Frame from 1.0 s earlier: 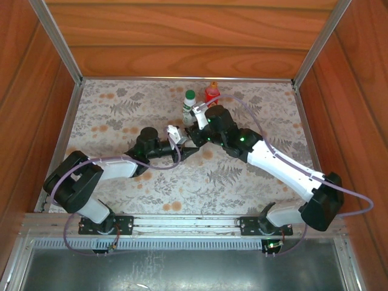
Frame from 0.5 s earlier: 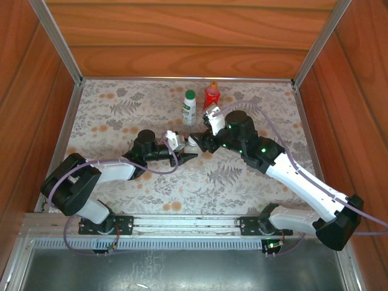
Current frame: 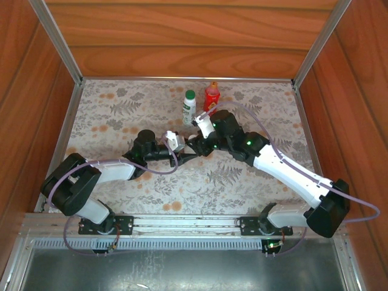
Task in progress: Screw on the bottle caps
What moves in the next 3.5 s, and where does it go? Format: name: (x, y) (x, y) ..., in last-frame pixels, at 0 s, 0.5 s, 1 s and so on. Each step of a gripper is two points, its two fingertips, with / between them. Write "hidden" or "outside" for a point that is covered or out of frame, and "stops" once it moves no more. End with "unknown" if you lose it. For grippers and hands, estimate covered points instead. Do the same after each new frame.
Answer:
clear plastic bottle: (192, 151) (195, 148) (202, 141) (208, 134) stops
white bottle cap: (193, 139) (197, 137) hidden hidden hidden (212, 119) stops
robot's left gripper: (195, 143)/(197, 155) (193, 137)/(198, 159) (176, 144)/(186, 164) (171, 140)/(184, 157) (142, 122)/(162, 132) (109, 126)/(132, 130) (99, 128)/(121, 127) (99, 127)/(120, 125)
robot's right gripper: (188, 143)/(199, 133) (193, 140)/(200, 135) (206, 121)/(214, 118) (202, 119)/(216, 115) (220, 109)/(242, 103) (250, 136)/(271, 138) (250, 131)/(269, 133) (250, 128)/(269, 130)

